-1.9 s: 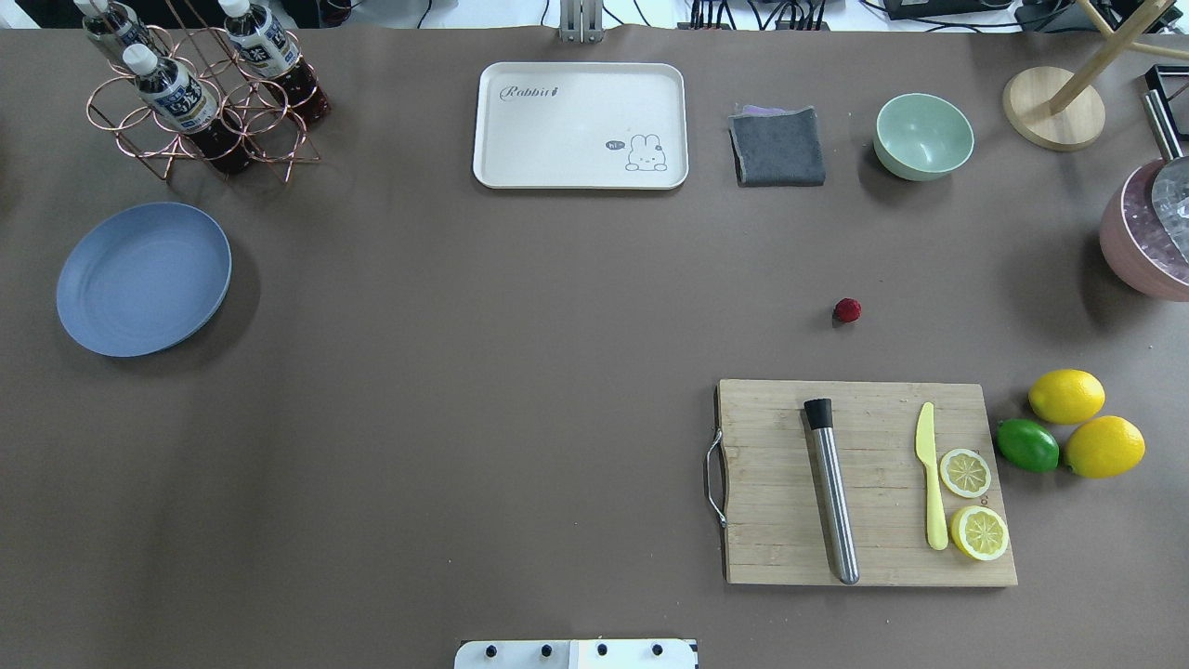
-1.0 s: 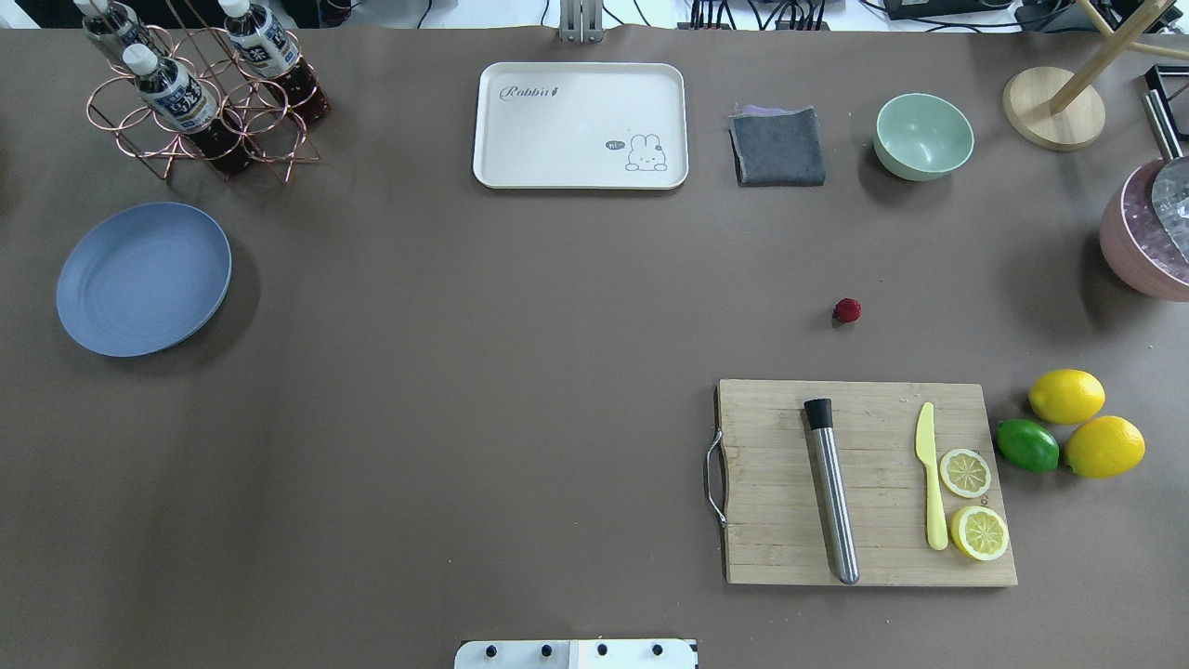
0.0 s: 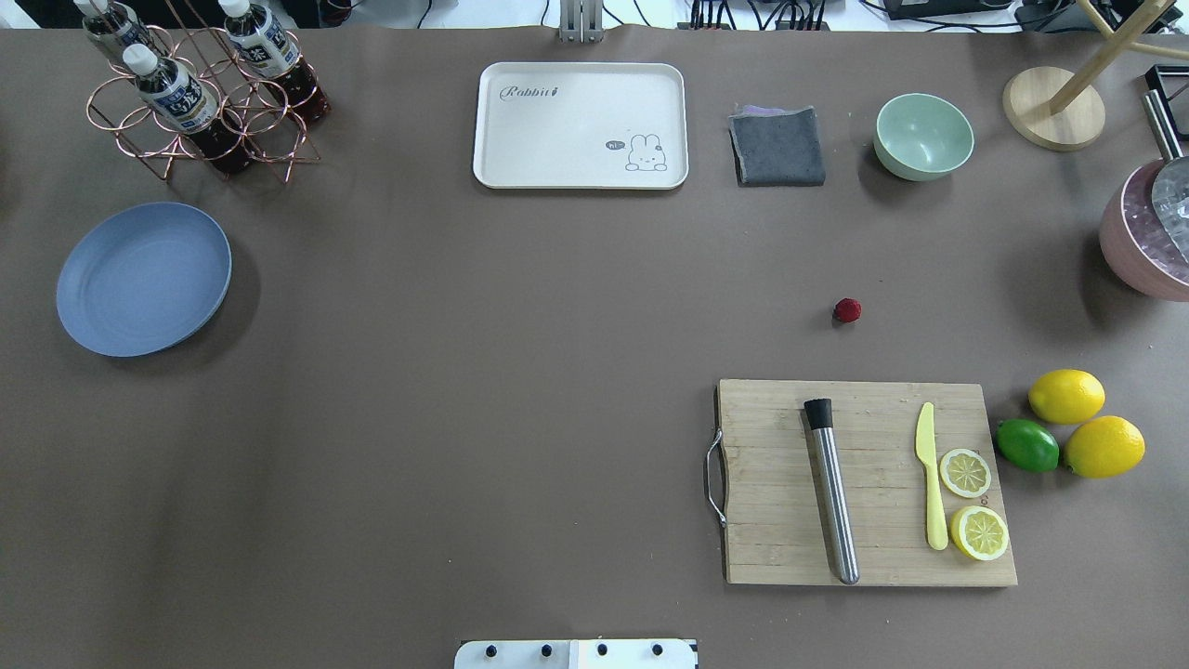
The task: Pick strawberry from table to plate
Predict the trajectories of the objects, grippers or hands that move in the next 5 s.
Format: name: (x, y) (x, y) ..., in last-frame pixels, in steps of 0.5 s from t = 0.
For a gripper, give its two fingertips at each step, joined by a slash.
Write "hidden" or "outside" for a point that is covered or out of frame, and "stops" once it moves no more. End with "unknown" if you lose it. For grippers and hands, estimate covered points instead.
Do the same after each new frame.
blue round plate: (143, 279) (143, 279) (143, 279) (143, 279) (143, 279) (143, 279) (146, 281) (150, 284) (181, 281) (268, 264) (396, 265)
left gripper: outside outside outside outside (52, 216)/(67, 230) (55, 234)/(70, 247) (64, 249)/(78, 260) (73, 262)/(87, 273) (106, 267)/(119, 276) (184, 253)/(197, 261) (310, 259)/(322, 267)
right gripper: outside outside (1162, 237)/(1185, 222) (1083, 222)/(1138, 204) (1025, 213)/(1089, 194) (1009, 212)/(1074, 195) (1005, 213)/(1070, 196) stops

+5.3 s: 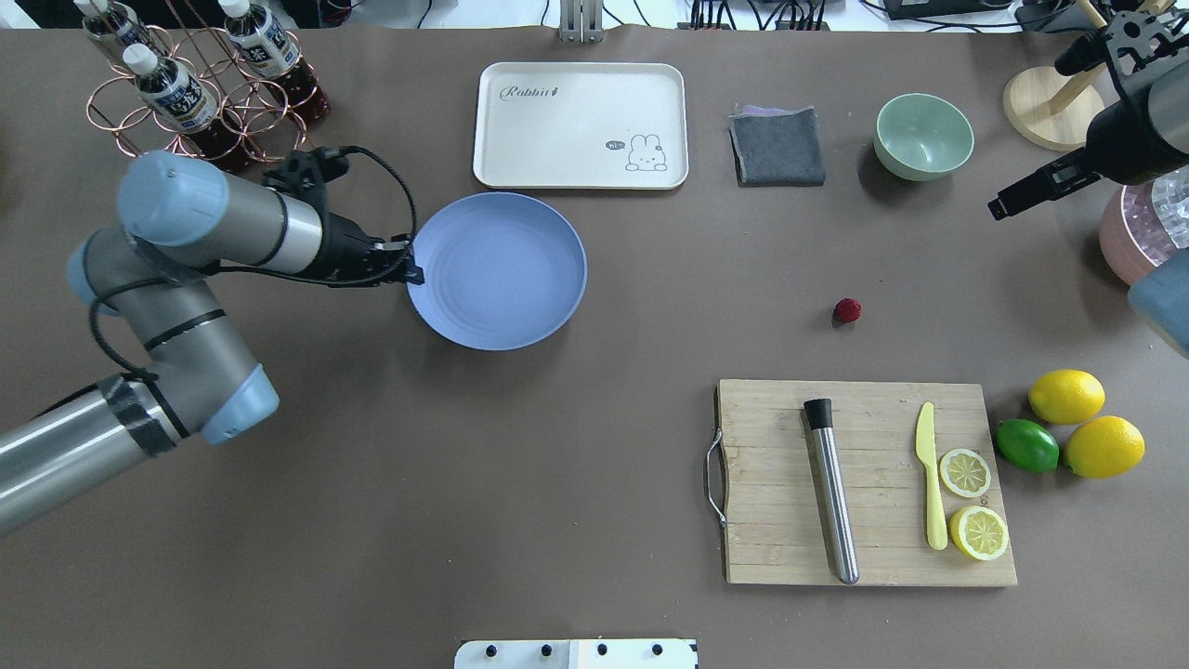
blue round plate: (496, 271) (571, 314) (579, 320) stops
red strawberry: (847, 310) (847, 310) (847, 310) (847, 310) (847, 310) (847, 310) (847, 310) (832, 306) (794, 292) (719, 270) (652, 276)
left gripper: (412, 269)/(422, 277) (492, 305)/(496, 318) (455, 269)/(461, 285) (406, 225)/(413, 244) (134, 128)/(152, 149) outside outside outside outside outside outside
right gripper: (994, 216)/(1059, 199) (996, 221)/(1061, 204) (963, 233)/(1032, 217) (928, 245)/(1000, 230) (869, 285)/(945, 278) (842, 302)/(915, 294) (823, 317)/(883, 309) (810, 315)/(852, 309) (779, 299)/(808, 296) (705, 278)/(734, 276) (637, 282)/(666, 282)

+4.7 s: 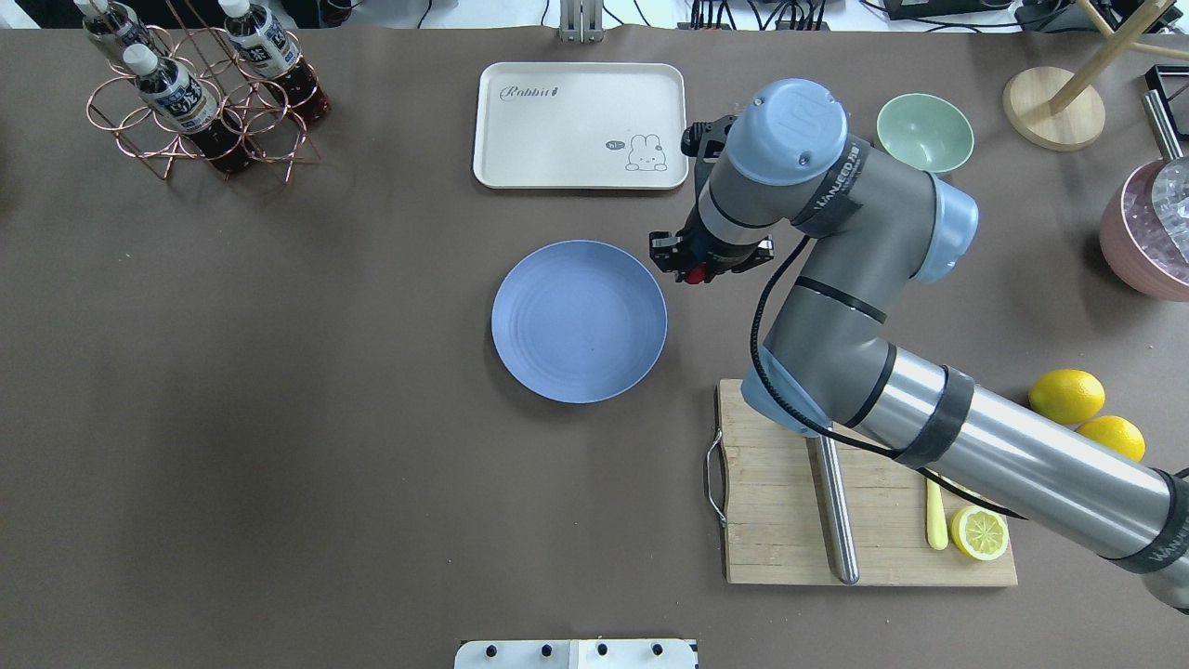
red strawberry: (695, 271) (632, 283) (578, 313) (579, 317) stops
right gripper: (680, 279)/(710, 277) (617, 288)/(647, 288) (563, 316)/(593, 316) (562, 321)/(596, 321) (561, 325)/(599, 325) (616, 283)/(670, 280) (705, 210)/(783, 205) (897, 204)/(972, 188) outside outside outside

